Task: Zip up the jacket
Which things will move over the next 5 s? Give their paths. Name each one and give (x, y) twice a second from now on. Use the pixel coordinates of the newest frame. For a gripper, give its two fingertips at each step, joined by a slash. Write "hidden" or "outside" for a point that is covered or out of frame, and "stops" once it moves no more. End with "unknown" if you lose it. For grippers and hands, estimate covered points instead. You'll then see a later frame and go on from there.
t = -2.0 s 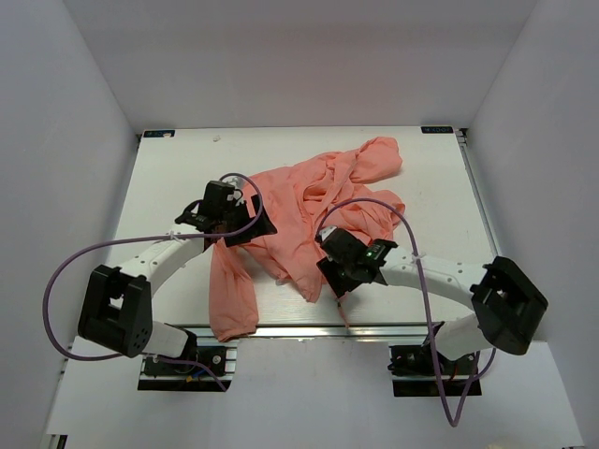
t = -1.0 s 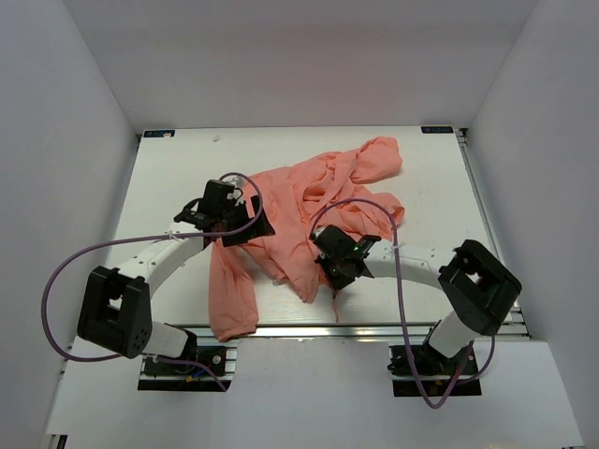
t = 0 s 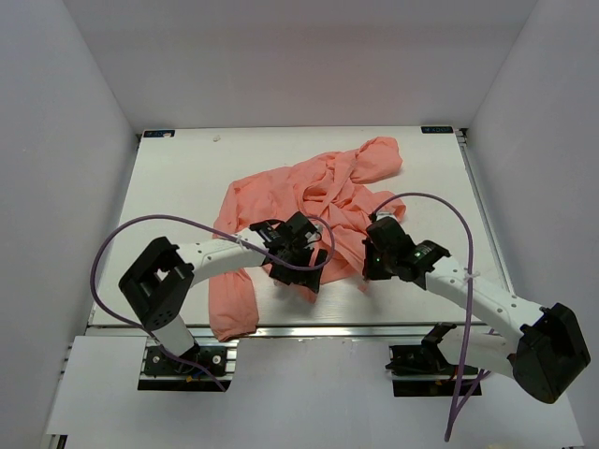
coral pink jacket: (302, 220) (302, 220) (302, 220) (302, 220) (303, 220) (306, 224) (308, 228) stops
robot's left gripper: (290, 283)/(317, 290) (291, 284)/(316, 289) (290, 284)/(308, 288) (302, 287)/(302, 287) (326, 267)/(326, 267) (323, 218)/(323, 218) (323, 210)/(323, 210) (330, 212)/(330, 212) (331, 214)/(331, 214) (338, 222)/(338, 222) (326, 206)/(326, 206)
robot's right gripper: (365, 272)/(365, 272) (363, 275)/(363, 275) (364, 273)/(364, 273) (364, 270)/(364, 270) (358, 256)/(358, 256) (338, 228)/(338, 228) (334, 215)/(334, 215) (340, 203)/(340, 203) (337, 205)/(337, 205) (336, 197)/(336, 197) (349, 206)/(349, 206)

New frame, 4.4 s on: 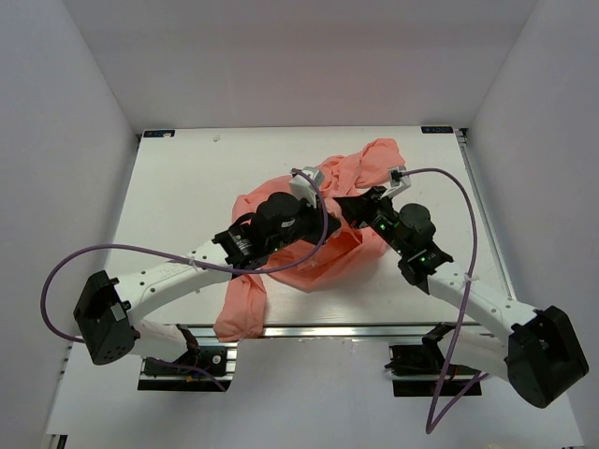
robot's left gripper: (339, 223)/(339, 223) (327, 208)/(327, 208) (327, 199)/(327, 199) (326, 205)/(326, 205) (330, 207)/(330, 207) (328, 206)/(328, 206) (329, 206)/(329, 206) (330, 204)/(330, 204) (332, 207)/(332, 207) stops
robot's right gripper: (334, 198)/(334, 198) (350, 202)/(350, 202) (341, 217)/(341, 217) (341, 220)/(341, 220) (340, 215)/(340, 215) (341, 213)/(341, 213) stops

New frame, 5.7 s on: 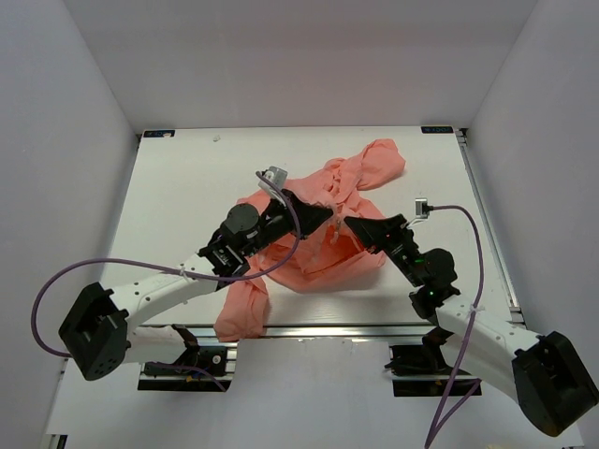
robot's left gripper: (332, 210)/(332, 210) (327, 195)/(327, 195) (323, 191)/(323, 191) (317, 185)/(317, 185) (315, 182)/(315, 182) (317, 185)/(317, 185) stops
robot's right gripper: (347, 216)/(347, 216) (343, 207)/(343, 207) (333, 204)/(333, 204) (334, 197)/(334, 197) (334, 191)/(334, 191) stops

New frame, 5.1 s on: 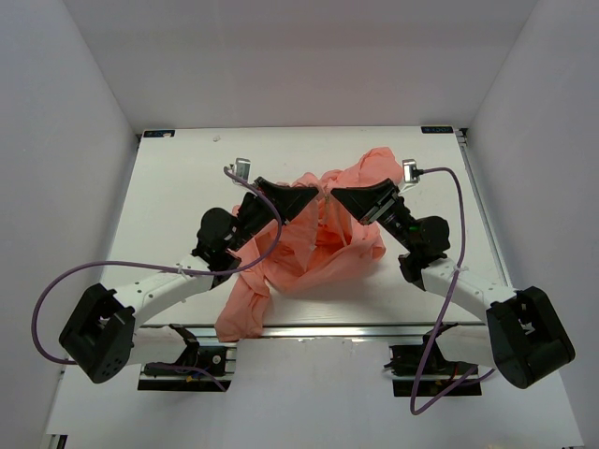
robot's left gripper: (317, 188)/(317, 188) (319, 192)/(320, 192) (323, 193)/(323, 193) (330, 200)/(330, 200) (332, 201)/(333, 201) (337, 214)/(337, 214) (336, 226)/(336, 226) (335, 234)/(335, 234) stops
robot's right gripper: (333, 187)/(333, 187) (333, 187)/(333, 187) (333, 186)/(333, 186) (334, 187)/(334, 187) (342, 186)/(342, 186) (344, 196)/(347, 190) (349, 198)/(369, 195) (354, 230)/(376, 225) (338, 275)/(354, 267) (334, 257)/(343, 254) (341, 251)/(341, 251)

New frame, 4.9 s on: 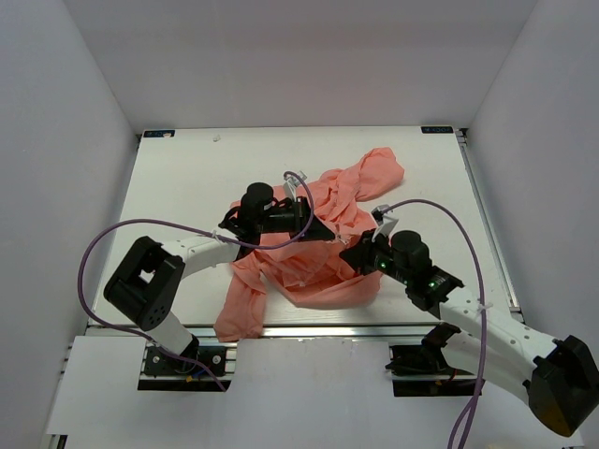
robot's left gripper: (334, 236)/(335, 236) (328, 241)/(329, 241) (328, 247)/(328, 247) (329, 244)/(330, 244) (308, 229)/(331, 237) (313, 224)/(335, 246) (315, 221)/(326, 231) (324, 226)/(324, 226) (317, 224)/(317, 224) (312, 224)/(312, 224) (297, 232)/(297, 232)
robot's right gripper: (340, 253)/(340, 253) (341, 245)/(341, 245) (340, 231)/(340, 231) (335, 220)/(335, 220) (335, 219)/(335, 219) (330, 212)/(330, 212) (330, 213)/(330, 213) (330, 212)/(330, 212) (328, 212)/(328, 212) (327, 203)/(327, 203) (334, 165)/(334, 165)

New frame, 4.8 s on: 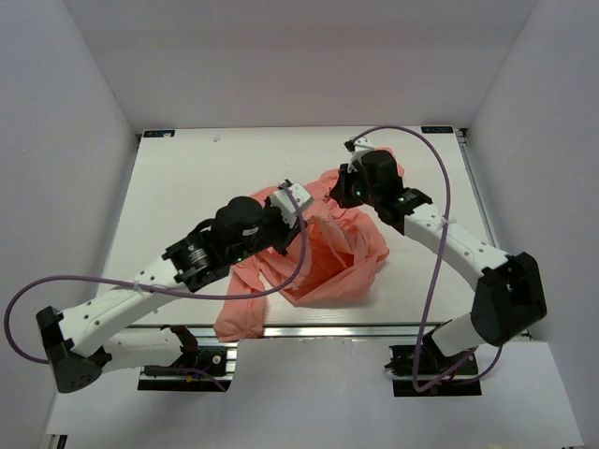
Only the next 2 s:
coral pink jacket: (314, 241) (313, 228) (316, 217) (316, 222) (315, 224)
robot's left gripper: (307, 224)/(307, 224) (293, 252)/(293, 252) (288, 256)/(288, 256) (267, 256)/(297, 267) (220, 200)/(251, 191)
robot's right gripper: (332, 192)/(332, 192) (347, 121)/(347, 121) (373, 93)/(373, 93) (365, 117)/(390, 114) (404, 152)/(434, 160)

